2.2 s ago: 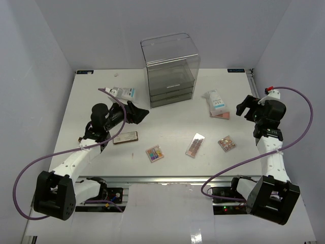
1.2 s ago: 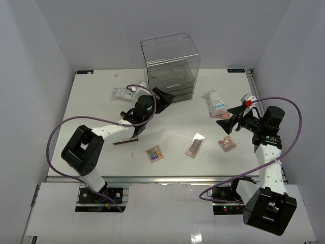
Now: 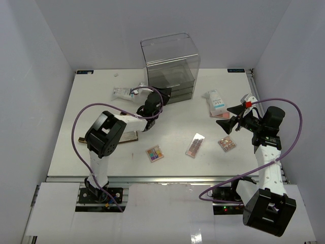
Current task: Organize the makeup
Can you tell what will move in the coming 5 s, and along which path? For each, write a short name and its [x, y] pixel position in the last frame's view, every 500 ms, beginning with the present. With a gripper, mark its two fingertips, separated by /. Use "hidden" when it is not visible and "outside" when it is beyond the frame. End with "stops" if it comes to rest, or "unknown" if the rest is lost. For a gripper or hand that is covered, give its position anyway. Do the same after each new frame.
white cotton pad pack with blue label: [216, 102] [216, 102] [216, 102] [216, 102] [216, 102] [216, 102] [216, 102] [215, 102] [213, 98] [195, 99] [179, 91]
robot's left gripper: [168, 91]/[170, 88] [169, 92]/[171, 89] [167, 88]/[170, 84] [169, 86]/[169, 85] [171, 86]/[171, 85] [173, 81]/[174, 81] [173, 79]/[173, 79] [171, 78]/[172, 78] [172, 78]/[172, 78] [172, 75]/[172, 75] [172, 71]/[172, 70]
robot's right gripper: [216, 120]/[227, 109] [216, 120]/[227, 109] [216, 120]/[227, 109] [216, 120]/[227, 109] [216, 120]/[227, 109] [219, 118]/[231, 110] [215, 105]/[229, 102] [210, 105]/[223, 102] [215, 103]/[218, 102] [201, 105]/[203, 102] [187, 95]/[188, 91]

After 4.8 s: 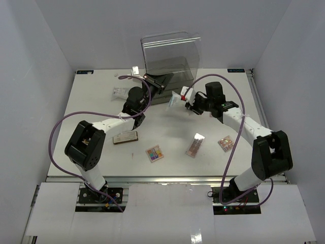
white cotton pad pack with blue label: [179, 102] [178, 78] [177, 72] [176, 73] stops
robot's left gripper: [172, 73]/[172, 73] [171, 66]/[171, 66] [171, 64]/[171, 63] [171, 63]/[171, 63] [171, 63]/[171, 63] [171, 63]/[172, 63] [171, 67]/[172, 67] [171, 73]/[171, 73] [171, 75]/[171, 75] [171, 74]/[171, 74] [171, 70]/[171, 70]
robot's right gripper: [188, 107]/[189, 104] [185, 85]/[187, 81] [182, 78]/[183, 74] [178, 79]/[180, 69] [175, 94]/[175, 80] [187, 110]/[186, 97] [193, 83]/[197, 70] [192, 76]/[196, 64] [192, 80]/[195, 68] [188, 92]/[188, 80] [190, 75]/[193, 63]

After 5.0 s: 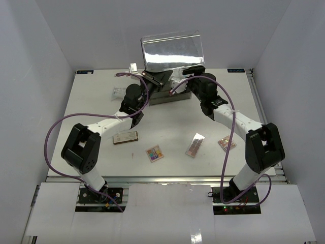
clear cotton bag with blue stripe: [125, 94] [125, 94] [125, 94] [125, 94] [125, 94] [126, 99] [136, 101] [166, 104] [172, 83] [168, 71] [169, 70]
robot's left gripper: [171, 70]/[171, 70] [169, 75]/[170, 72] [146, 103]/[151, 97] [124, 101]/[127, 91] [123, 100]/[126, 91] [124, 94]/[124, 94] [127, 101]/[127, 101] [163, 105]/[163, 105] [171, 84]/[171, 84] [165, 72]/[165, 72] [164, 71]/[165, 67]
robot's right gripper: [190, 75]/[193, 63] [193, 72]/[196, 60] [194, 72]/[198, 60] [194, 72]/[198, 60] [194, 72]/[198, 60] [194, 72]/[199, 60] stops

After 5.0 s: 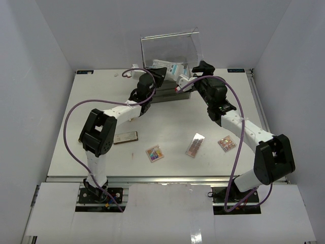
robot's left gripper: [164, 71]/[165, 68] [165, 76]/[168, 70] [165, 87]/[168, 82] [142, 110]/[148, 106] [154, 118]/[162, 116] [164, 106]/[167, 102] [165, 92]/[167, 88] [165, 90]/[166, 90] [167, 99]/[167, 99] [167, 108]/[168, 105] [163, 112]/[167, 107]
robot's right gripper: [195, 74]/[201, 61] [195, 74]/[201, 61] [195, 74]/[202, 62] [197, 107]/[201, 93] [195, 120]/[202, 106] [202, 119]/[209, 107] [203, 119]/[210, 107] [206, 119]/[213, 107] [206, 120]/[213, 109] [207, 122]/[215, 109] [210, 125]/[218, 113]

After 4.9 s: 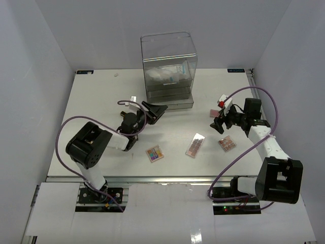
long pink eyeshadow palette: [195, 145] [195, 145] [195, 145] [195, 145] [195, 145] [194, 144] [183, 114] [179, 100] [176, 99] stops
robot's left gripper: [164, 111]/[167, 106] [153, 103]/[163, 104] [144, 114]/[157, 119] [137, 108]/[150, 113] [135, 107]/[148, 112] [133, 107]/[146, 111] [133, 107]/[146, 111] [132, 107]/[146, 111] [132, 106]/[145, 111] [132, 106]/[145, 111] [130, 126]/[143, 120]
robot's right gripper: [210, 125]/[218, 113] [212, 138]/[214, 123] [200, 159]/[192, 144] [199, 156]/[188, 144] [198, 152]/[187, 140] [195, 150]/[189, 142] [180, 120]/[179, 110] [178, 100]/[180, 90] [176, 97]/[178, 85] [170, 101]/[174, 85] [190, 127]/[194, 112]

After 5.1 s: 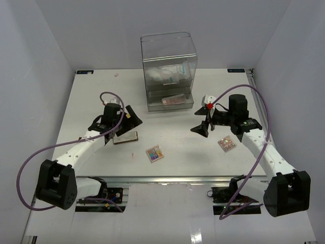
rectangular beige palette with dark rim: [125, 138] [125, 138] [126, 136] [126, 134] [126, 134] [128, 135] [155, 106] [163, 96] stops
robot's left gripper: [129, 129]/[141, 122] [119, 145]/[127, 131] [119, 142]/[125, 128] [118, 141]/[125, 129] [119, 139]/[124, 130] [120, 139]/[124, 130] [147, 110]/[152, 100] [157, 101]/[159, 90] [158, 101]/[161, 88] [155, 105]/[159, 89] [129, 108]/[138, 101]
robot's right gripper: [190, 129]/[194, 113] [193, 126]/[199, 110] [196, 125]/[202, 109] [197, 125]/[203, 109] [197, 125]/[203, 109] [197, 124]/[204, 109] [198, 125]/[205, 110] [198, 125]/[205, 110] [199, 125]/[205, 110] [200, 126]/[207, 110] [210, 123]/[216, 109]

